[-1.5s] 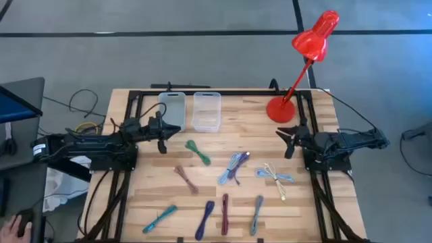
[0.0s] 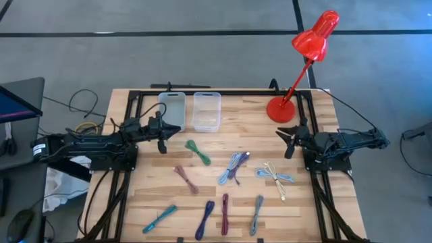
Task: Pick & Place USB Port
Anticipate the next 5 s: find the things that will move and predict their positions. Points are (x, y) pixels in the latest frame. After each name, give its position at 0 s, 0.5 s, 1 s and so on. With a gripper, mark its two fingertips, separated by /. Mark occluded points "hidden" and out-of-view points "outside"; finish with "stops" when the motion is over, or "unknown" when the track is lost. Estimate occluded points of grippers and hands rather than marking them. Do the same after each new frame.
purple cable: (238, 166) (238, 166) (238, 166) (238, 166) (238, 166) (238, 166) (238, 166) (237, 166) (236, 166) (234, 161) (227, 150)
robot's right gripper: (276, 130)/(278, 128) (276, 130)/(278, 128) (274, 135)/(275, 132) (269, 139)/(270, 136) (256, 148)/(257, 145) (245, 165)/(245, 157) (241, 168)/(241, 161) (241, 165)/(241, 159) (240, 162)/(240, 162) (239, 162)/(239, 162) (232, 150)/(232, 150)

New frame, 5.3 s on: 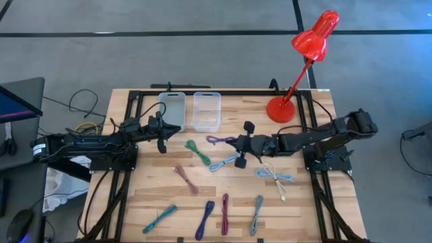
purple cable: (222, 140) (213, 121) (206, 109) (203, 108) (204, 108) (204, 112) stops
robot's left gripper: (181, 128)/(181, 129) (181, 128)/(181, 129) (181, 128)/(181, 129) (181, 128)/(181, 129) (181, 128)/(181, 129) (181, 128)/(181, 129) (175, 134)/(175, 135) (169, 134)/(169, 136) stops
robot's right gripper: (226, 141)/(226, 141) (214, 122)/(214, 122) (206, 110)/(206, 110) (206, 110)/(206, 110) (207, 110)/(207, 110) (206, 111)/(208, 108) (202, 113)/(205, 108) (202, 123)/(204, 118) (204, 154)/(204, 149) (205, 160)/(206, 152) (206, 162)/(207, 154)

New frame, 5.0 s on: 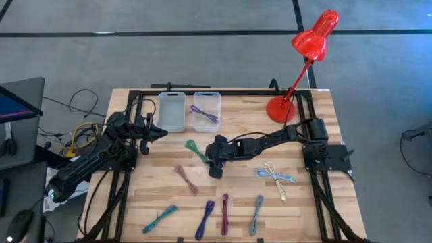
green cable: (198, 152) (198, 152) (195, 154) (192, 158) (195, 140) (203, 122) (208, 107) (204, 107) (201, 110) (204, 109) (205, 110)
robot's right gripper: (206, 162)/(207, 154) (206, 159)/(207, 152) (204, 162)/(206, 158) (204, 160)/(204, 159) (208, 141)/(208, 141) (219, 116)/(219, 115) (220, 113)/(220, 113) (214, 114)/(214, 113) (207, 115)/(209, 113) (208, 117)/(210, 113) (216, 144)/(217, 138)

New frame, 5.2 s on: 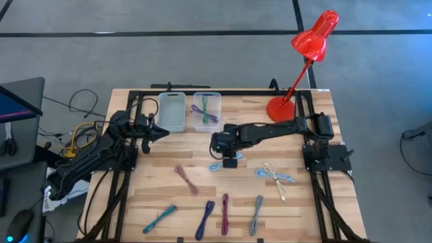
light blue cable: (226, 162) (226, 162) (226, 162) (226, 162) (225, 163) (223, 157) (214, 134) (206, 110) (207, 104) (203, 109) (204, 110)
robot's right gripper: (224, 151)/(224, 145) (230, 159)/(230, 152) (234, 160)/(234, 153) (234, 160)/(234, 154) (233, 162)/(233, 160) (229, 157)/(229, 157) (217, 137)/(217, 137) (214, 114)/(214, 114) (214, 110)/(214, 110) (208, 114)/(208, 114) (207, 110)/(208, 109)

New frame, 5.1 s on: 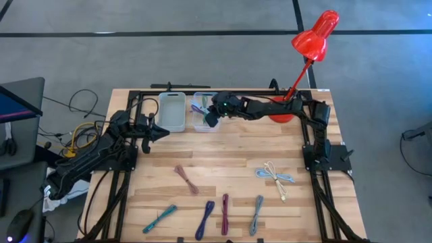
robot's left gripper: (170, 133)/(169, 134) (170, 133)/(169, 134) (169, 144)/(169, 145) (175, 152)/(174, 155) (177, 153)/(176, 155) (179, 156)/(178, 158) (185, 152)/(184, 158) (185, 155)/(183, 161) (184, 155)/(181, 162) (181, 166)/(179, 173) (184, 170)/(181, 177)
robot's right gripper: (207, 110)/(208, 108) (201, 130)/(202, 128) (207, 142)/(207, 138) (230, 128)/(231, 124) (250, 137)/(250, 133) (268, 138)/(268, 134) (270, 136)/(271, 132) (272, 132)/(273, 129) stops

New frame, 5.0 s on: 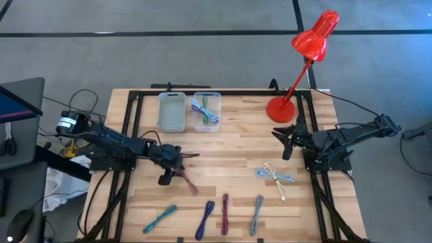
dusty pink cable: (187, 180) (189, 178) (194, 174) (199, 141) (200, 114) (203, 106) (203, 107) (207, 113) (216, 113) stops
robot's left gripper: (184, 170)/(181, 177) (184, 173)/(183, 175) (189, 172)/(188, 173) (195, 139)/(195, 140) (196, 115)/(196, 115) (198, 110)/(199, 110) (197, 108)/(198, 110) (202, 109)/(203, 112) (194, 113)/(195, 117) (190, 123)/(190, 127) (190, 123)/(190, 128)
robot's right gripper: (272, 132)/(273, 129) (272, 133)/(273, 130) (272, 133)/(273, 130) (272, 133)/(273, 130) (272, 133)/(273, 130) (272, 133)/(273, 130) (272, 133)/(273, 130) (272, 134)/(273, 131) (271, 139)/(272, 136) (272, 146)/(273, 143) (274, 159)/(276, 156)

